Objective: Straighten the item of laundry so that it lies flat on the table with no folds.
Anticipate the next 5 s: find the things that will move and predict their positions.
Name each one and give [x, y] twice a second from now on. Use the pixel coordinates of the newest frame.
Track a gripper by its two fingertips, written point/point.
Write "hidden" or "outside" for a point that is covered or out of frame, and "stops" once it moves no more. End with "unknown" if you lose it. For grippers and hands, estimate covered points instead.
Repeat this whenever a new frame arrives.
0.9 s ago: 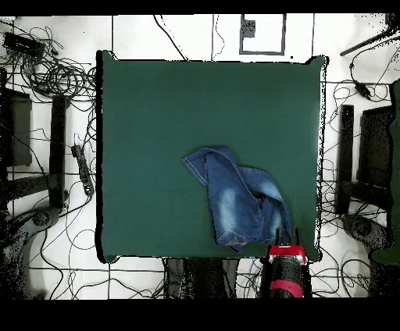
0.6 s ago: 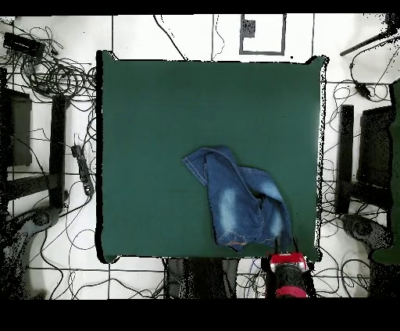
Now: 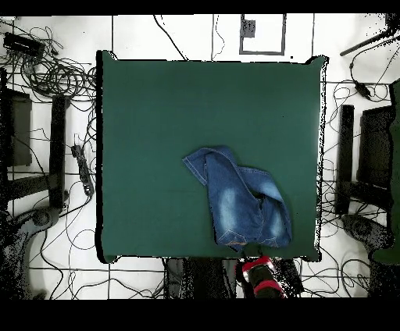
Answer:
red and black robot gripper: [242, 250]/[259, 245] [232, 250]/[248, 244] [231, 249]/[246, 245] [238, 249]/[245, 245] [254, 246]/[261, 245] [270, 247]/[277, 246] [273, 248]/[280, 246] [266, 249]/[276, 247] [260, 248]/[277, 245] [260, 245]/[278, 241] [261, 242]/[279, 238]

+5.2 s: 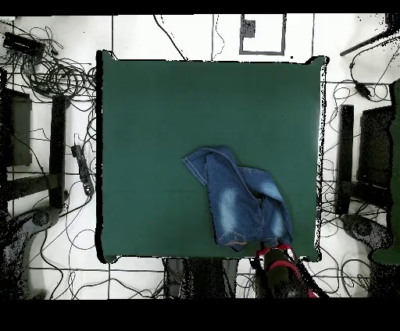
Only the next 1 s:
red and black robot gripper: [261, 242]/[279, 238] [262, 241]/[280, 237] [269, 241]/[288, 236]

